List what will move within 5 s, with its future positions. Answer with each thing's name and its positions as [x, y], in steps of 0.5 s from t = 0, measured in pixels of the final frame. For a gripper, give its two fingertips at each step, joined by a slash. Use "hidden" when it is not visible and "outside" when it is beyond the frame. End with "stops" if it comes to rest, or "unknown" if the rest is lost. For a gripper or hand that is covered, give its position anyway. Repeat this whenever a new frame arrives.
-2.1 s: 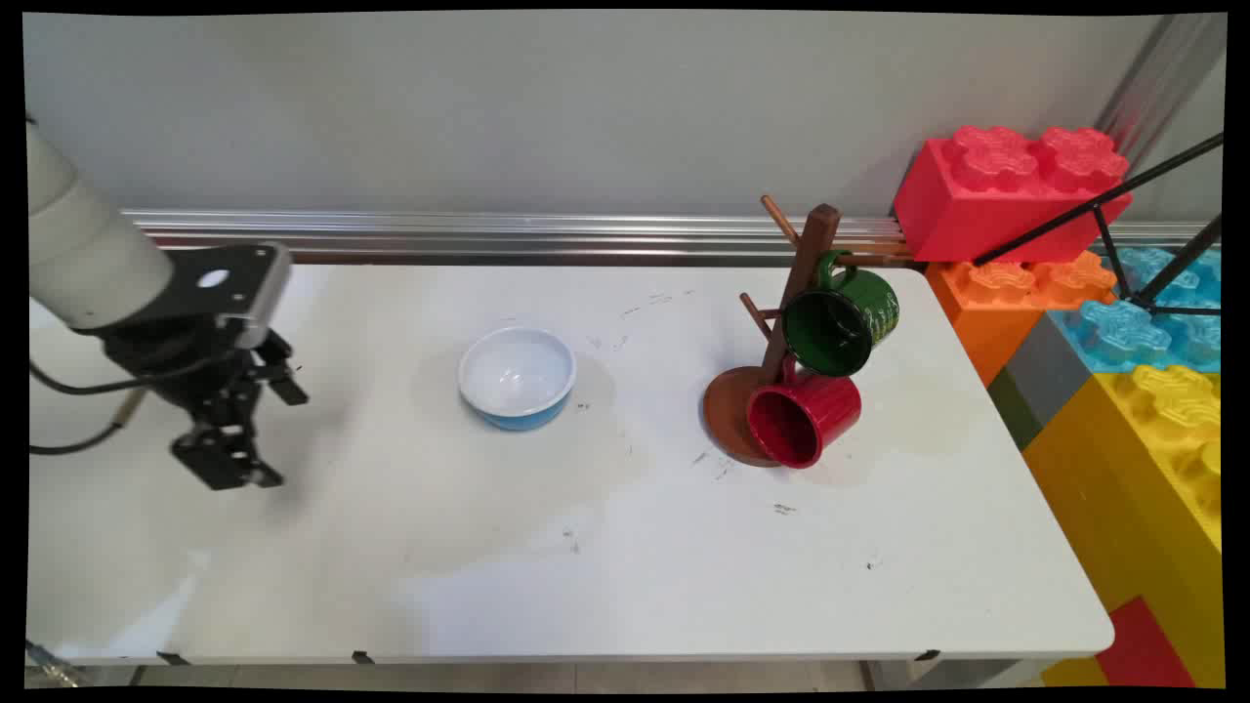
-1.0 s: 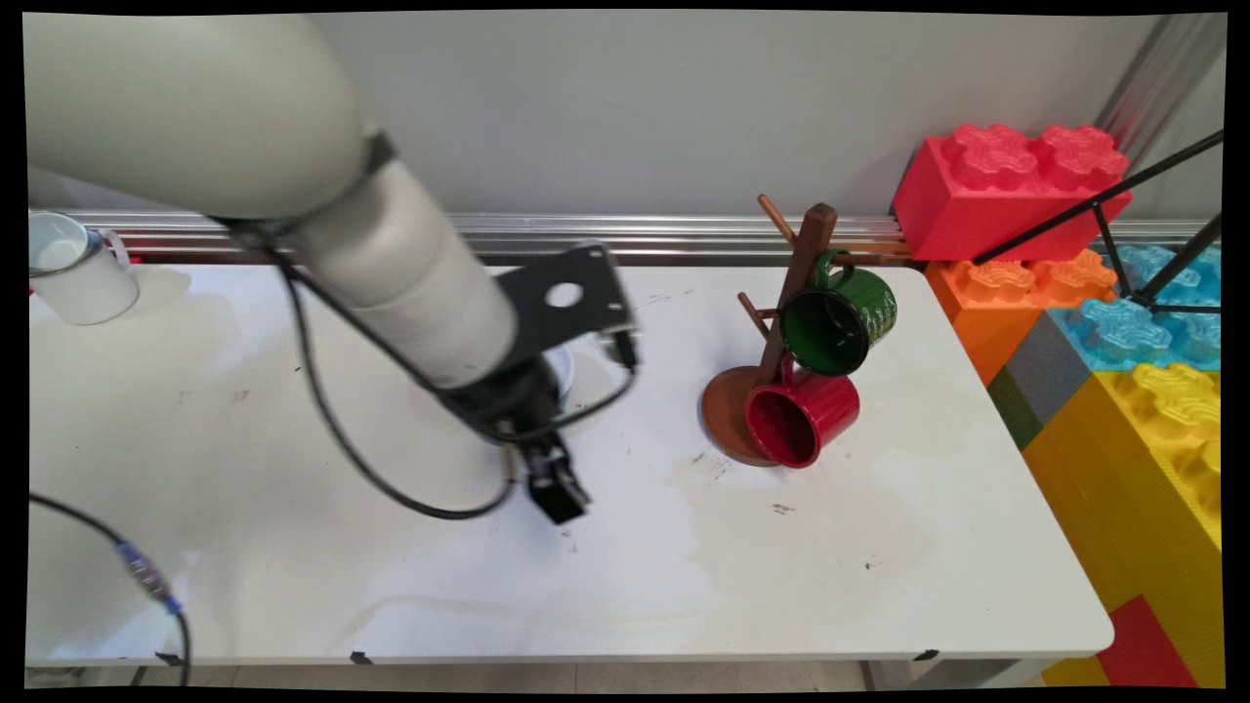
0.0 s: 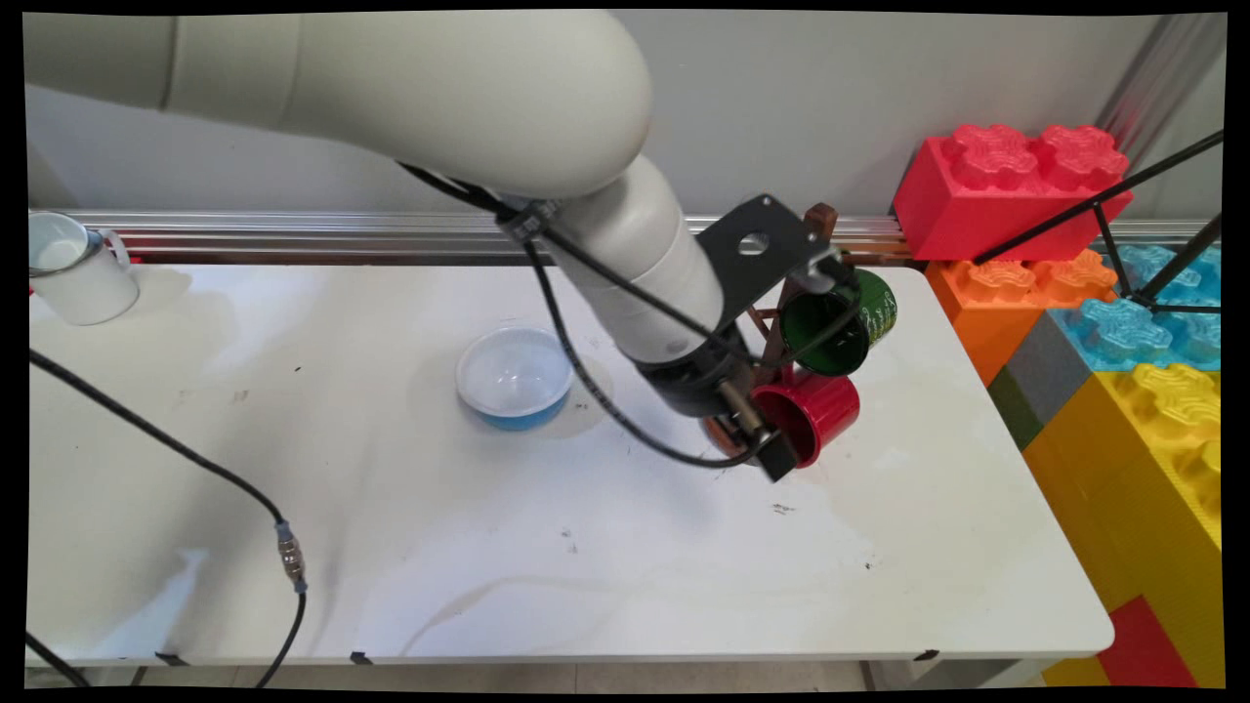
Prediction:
robot gripper: [805, 457]/[738, 379] [873, 408]/[794, 342] [918, 372]/[833, 314] [927, 356]/[840, 302] [931, 345]/[841, 298] [935, 335]/[842, 295] [937, 326]/[843, 294] [939, 319]/[844, 294] [951, 309]/[853, 292] [944, 303]/[853, 293] [919, 312]/[857, 306]

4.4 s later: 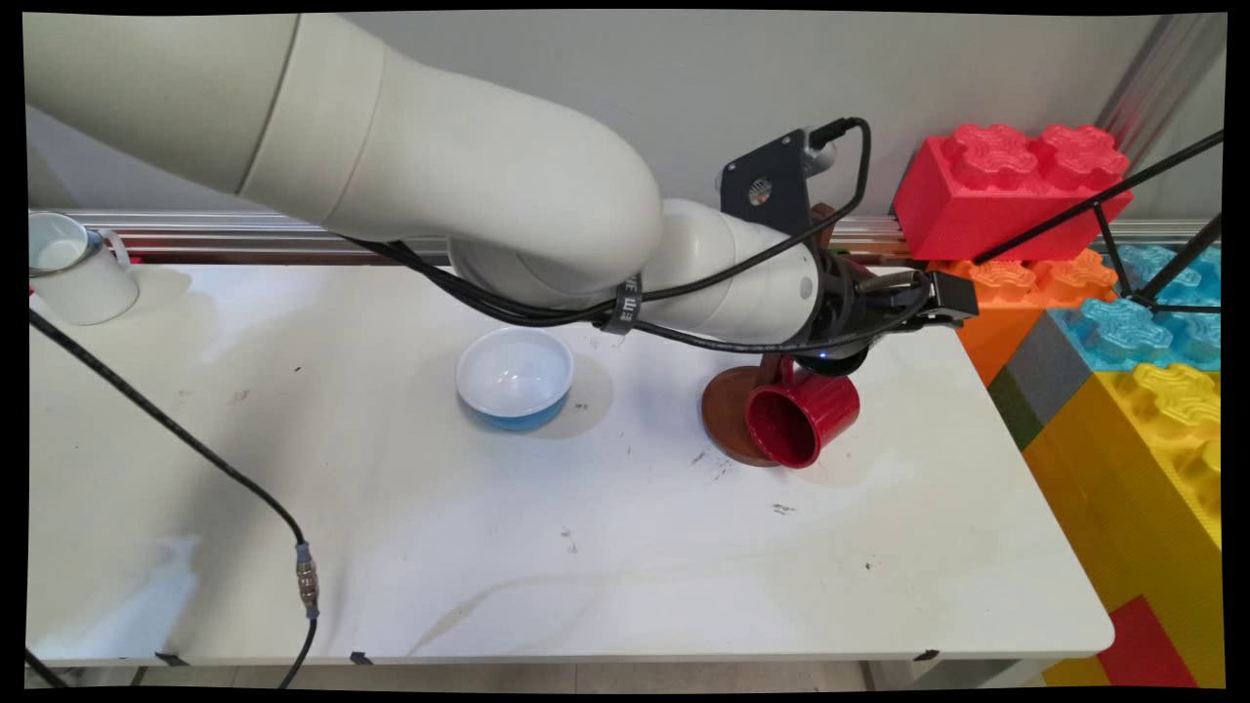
green mug: [840, 318] [840, 319] [840, 320] [844, 318] [873, 310] [911, 316] [923, 335] [900, 341] [827, 344] [751, 346] [680, 347]
robot gripper: [949, 301]/[852, 291] [924, 311]/[856, 304] [899, 320]/[861, 316] [883, 325]/[870, 323] [914, 311]/[900, 309] [956, 313]/[942, 311] [966, 335]/[951, 331] [934, 362]/[920, 350] [846, 371]/[837, 359] [755, 379]/[749, 368] [670, 386]/[669, 375]

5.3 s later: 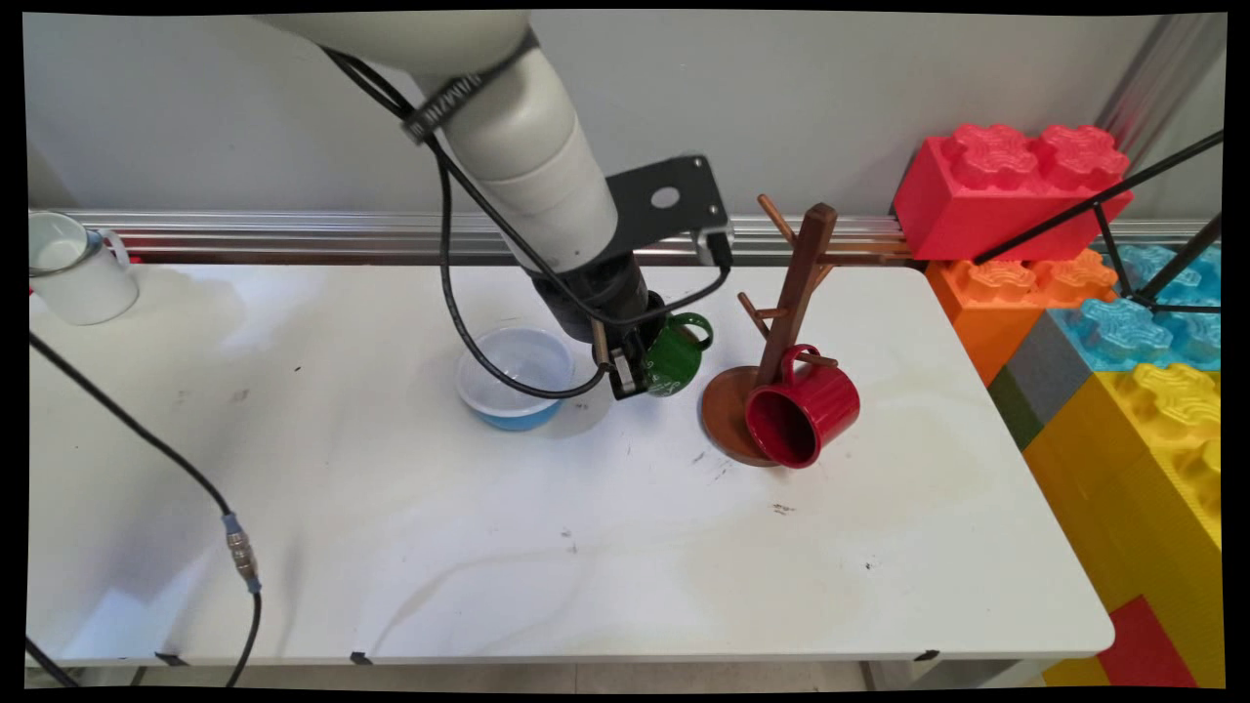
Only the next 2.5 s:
green mug: [654, 344] [640, 344] [629, 350] [630, 363] [630, 376] [631, 389]
robot gripper: [643, 385]/[643, 373] [632, 383]/[632, 371] [625, 387]/[625, 375] [627, 399]/[627, 387] [629, 411]/[629, 399] [631, 422]/[631, 410]

